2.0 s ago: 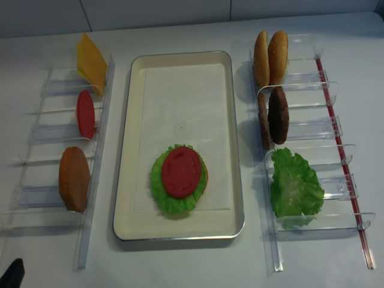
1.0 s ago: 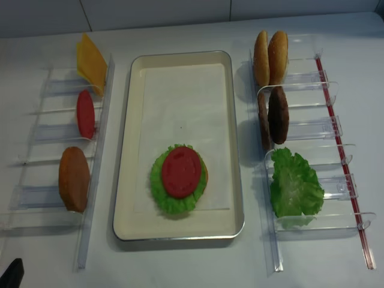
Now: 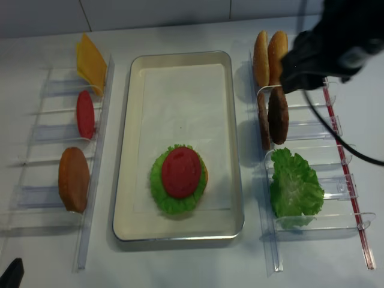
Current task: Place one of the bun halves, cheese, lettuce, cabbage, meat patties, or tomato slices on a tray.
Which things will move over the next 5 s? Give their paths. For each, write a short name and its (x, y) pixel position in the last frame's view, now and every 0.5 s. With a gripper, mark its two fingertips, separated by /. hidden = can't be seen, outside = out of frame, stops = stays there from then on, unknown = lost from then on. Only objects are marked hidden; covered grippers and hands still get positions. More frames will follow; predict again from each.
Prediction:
brown meat patty: (264, 121) (264, 121) (264, 121) (265, 121) (267, 109) (268, 92) (269, 79) (260, 98) (246, 137) (214, 166) (201, 160)
right gripper: (298, 90)/(319, 89) (265, 106)/(287, 103) (251, 115)/(275, 112) (254, 118)/(271, 117) (260, 107)/(271, 106) (265, 88)/(272, 86) (267, 73)/(273, 72) (264, 88)/(268, 89) (246, 124)/(252, 128) (216, 153)/(221, 160) (204, 147)/(208, 154)

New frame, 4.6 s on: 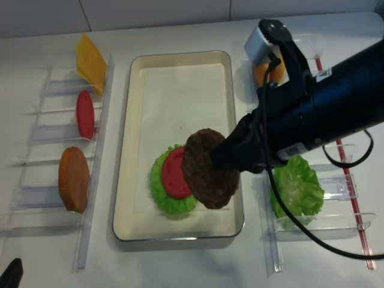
brown meat patty: (210, 169) (200, 159) (189, 150) (182, 151) (181, 159) (181, 165) (181, 163) (181, 163) (181, 164) (183, 169) (184, 168)
right gripper: (212, 157)/(217, 163) (203, 146)/(207, 153) (194, 135)/(198, 143) (187, 137)/(191, 145) (186, 145)/(190, 153) (185, 151)/(190, 159) (185, 149)/(190, 157) (185, 148)/(190, 157) (185, 149)/(191, 158) (183, 149)/(194, 164) (179, 145)/(196, 161)

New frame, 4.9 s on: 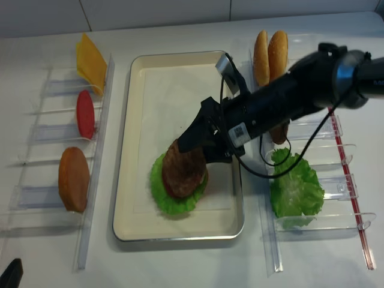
right gripper: (179, 145)/(196, 161) (180, 147)/(197, 161) (180, 149)/(198, 161) (182, 148)/(201, 156) (189, 130)/(210, 130) (208, 105)/(230, 100) (267, 62)/(287, 54) (339, 71)/(359, 66) outside outside outside

